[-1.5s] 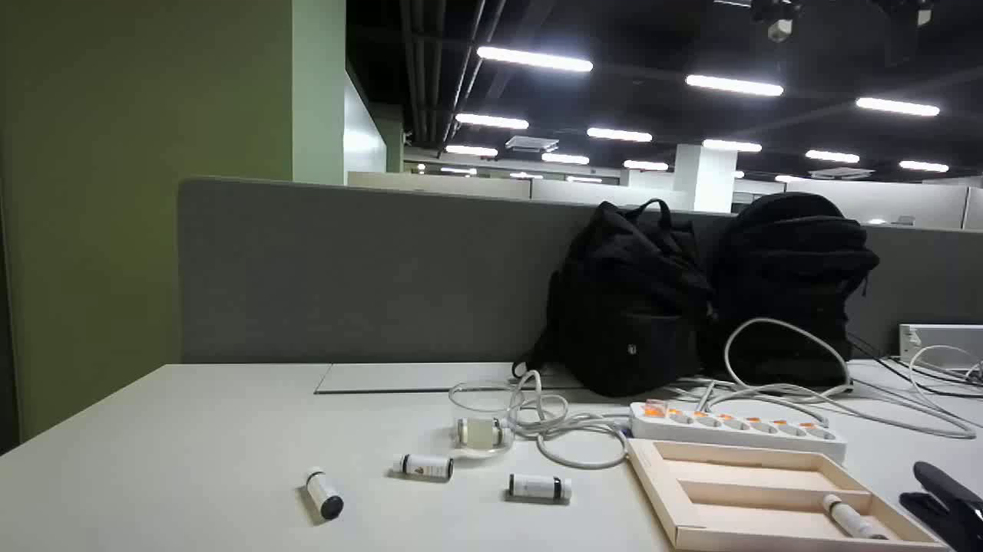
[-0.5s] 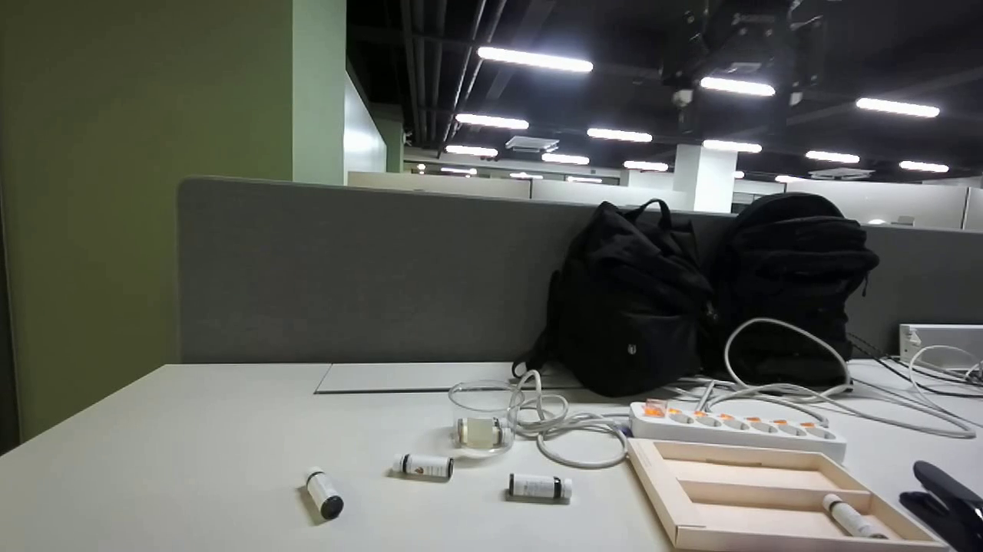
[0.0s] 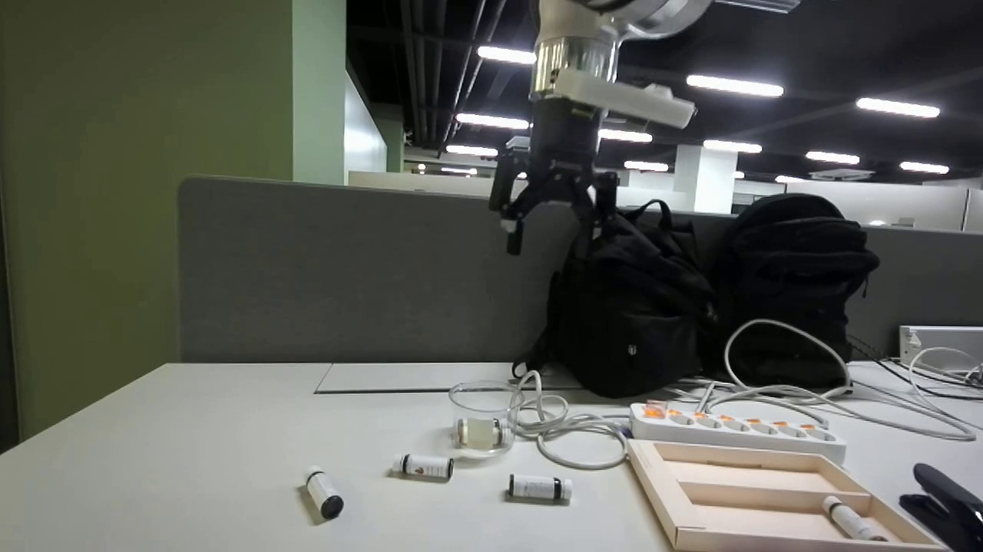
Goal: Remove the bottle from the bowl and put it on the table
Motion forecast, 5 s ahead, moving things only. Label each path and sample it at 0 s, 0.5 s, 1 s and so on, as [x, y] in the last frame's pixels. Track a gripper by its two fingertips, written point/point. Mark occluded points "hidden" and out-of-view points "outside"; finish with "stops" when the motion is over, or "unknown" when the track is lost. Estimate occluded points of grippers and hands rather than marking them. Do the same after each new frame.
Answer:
gripper: [575, 257]/[513, 255] [511, 297]/[462, 306] [509, 295]/[461, 304] [534, 286]/[507, 305] [548, 274]/[532, 293] [536, 287]/[528, 307] [508, 343]/[513, 362] [498, 384]/[504, 397] [492, 404]/[493, 407] [499, 431]/[499, 432] [499, 435]/[499, 435]

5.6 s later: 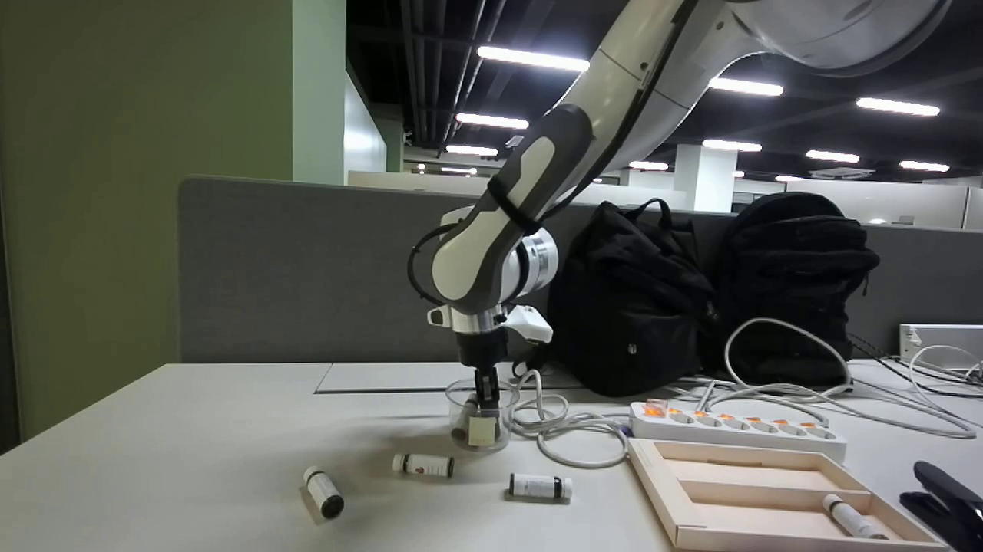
gripper: [493, 434]/[493, 434] [505, 429]/[503, 434] [505, 425]/[503, 427] [514, 421]/[504, 429] [505, 419]/[491, 435] [487, 414]/[476, 431] [475, 409]/[466, 425] [463, 407]/[453, 422] [466, 411]/[455, 425] [480, 414]/[466, 427] [494, 413]/[470, 425]

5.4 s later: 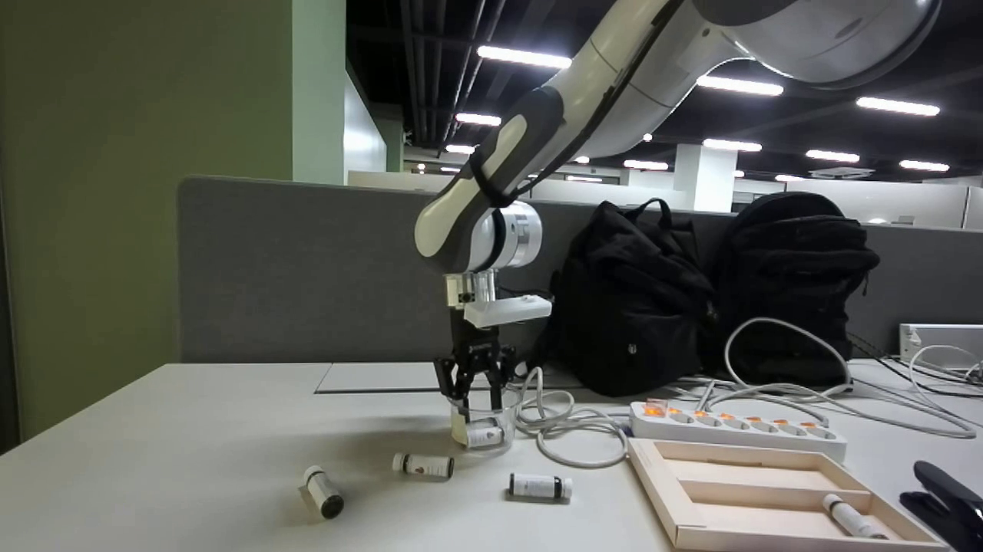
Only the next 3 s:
gripper: [496, 410]/[467, 419] [496, 410]/[466, 419] [494, 406]/[465, 416] [491, 399]/[464, 410] [504, 395]/[491, 410] stops

